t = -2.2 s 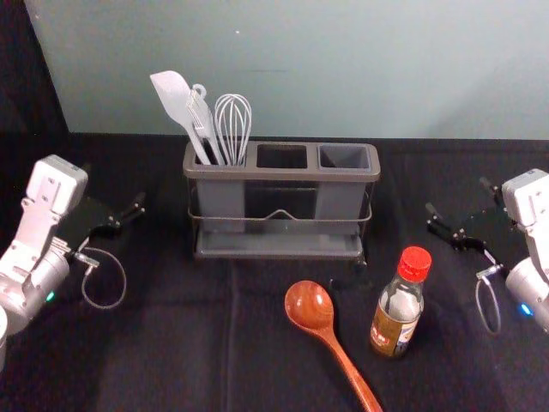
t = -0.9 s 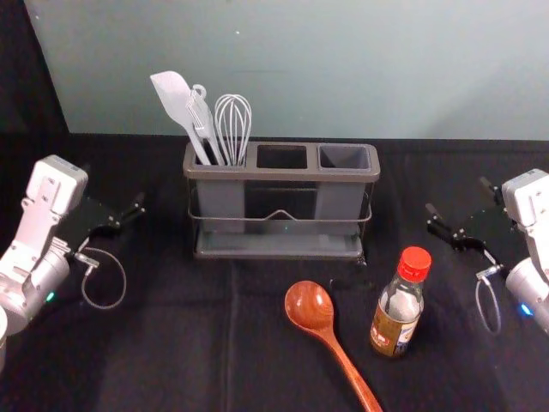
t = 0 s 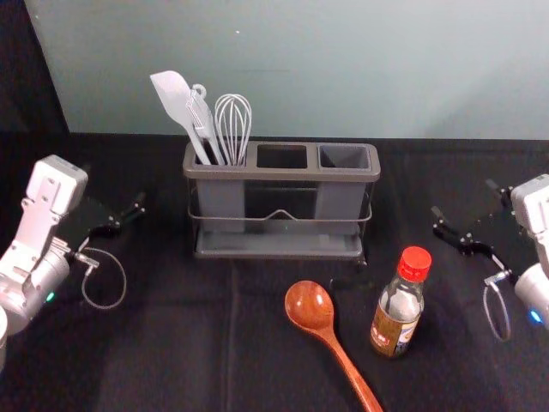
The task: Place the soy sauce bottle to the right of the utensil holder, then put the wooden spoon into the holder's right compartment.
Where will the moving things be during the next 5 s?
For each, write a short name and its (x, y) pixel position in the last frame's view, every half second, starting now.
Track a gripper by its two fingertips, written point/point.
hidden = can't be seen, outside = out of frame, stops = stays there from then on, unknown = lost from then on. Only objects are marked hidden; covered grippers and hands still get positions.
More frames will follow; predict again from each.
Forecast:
soy sauce bottle with red cap: (400, 305) (400, 305) (400, 305) (400, 305) (400, 305) (400, 305) (400, 305) (405, 297) (418, 279) (431, 260) (432, 239)
robot's right gripper: (435, 213)/(485, 187) (451, 241)/(503, 209) (469, 245)/(525, 211) (436, 232)/(485, 198) (394, 261)/(439, 226) (375, 278)/(419, 241) (375, 275)/(420, 239) (378, 273)/(418, 241) (389, 265)/(409, 249) (421, 233)/(440, 219) (428, 193)/(447, 182)

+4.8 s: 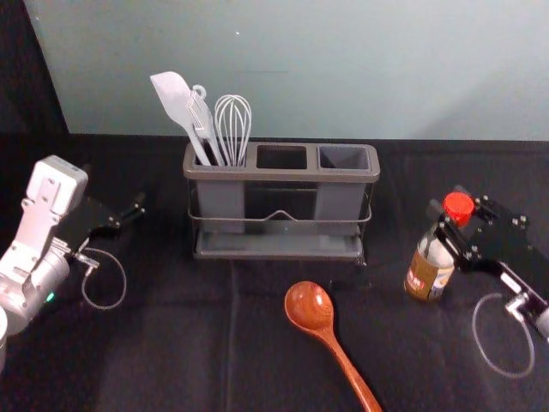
soy sauce bottle with red cap: (438, 249) (422, 224) (406, 203) (395, 198) stops
robot's right gripper: (432, 208)/(451, 196) (415, 179)/(434, 169) (399, 160)/(418, 152) (389, 157)/(407, 149) (391, 146)/(421, 134) (397, 123)/(450, 101) (333, 217)/(380, 181) (307, 276)/(351, 238) (307, 276)/(351, 238) (297, 306)/(339, 267) (310, 324)/(353, 290)

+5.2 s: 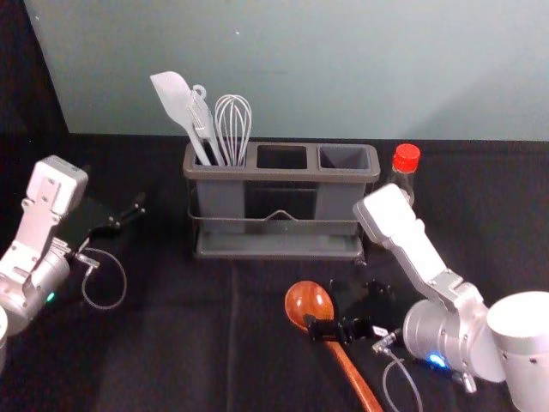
wooden spoon: (330, 341) (330, 341) (328, 341) (328, 340) (332, 340) (333, 340) (333, 340) (341, 330) (366, 267) (397, 217) (398, 214)
robot's right gripper: (309, 325)/(353, 291) (294, 321)/(336, 288) (285, 319)/(327, 287) (281, 318)/(324, 286) (281, 321)/(323, 287) (284, 325)/(325, 290) (287, 323)/(324, 293) (293, 310)/(328, 279) (320, 229)/(362, 197) (363, 181)/(415, 149) (363, 181)/(415, 149)

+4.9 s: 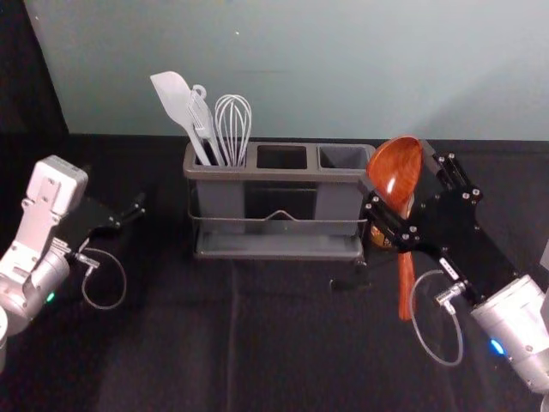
wooden spoon: (398, 215) (396, 209) (382, 167) (359, 101) (342, 63) (336, 88) (337, 123) (337, 142) (336, 158) (332, 161) (330, 161)
robot's right gripper: (363, 181)/(415, 150) (362, 182)/(413, 150) (346, 133)/(396, 101) (321, 66)/(369, 30) (303, 36)/outside (297, 56)/(343, 20) (300, 91)/(343, 56) (303, 115)/(346, 83) (305, 128)/(349, 95) (309, 100)/(364, 64) (383, 50)/(453, 20)

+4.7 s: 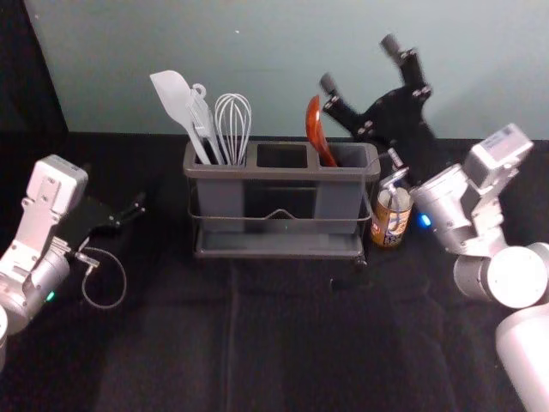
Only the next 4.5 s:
robot's right gripper: (326, 78)/(386, 41) (438, 40)/(516, 17) (469, 78)/(542, 60) (455, 136)/(514, 120) (434, 175)/(486, 156) (432, 193)/(479, 164) (433, 187)/(481, 159) stops

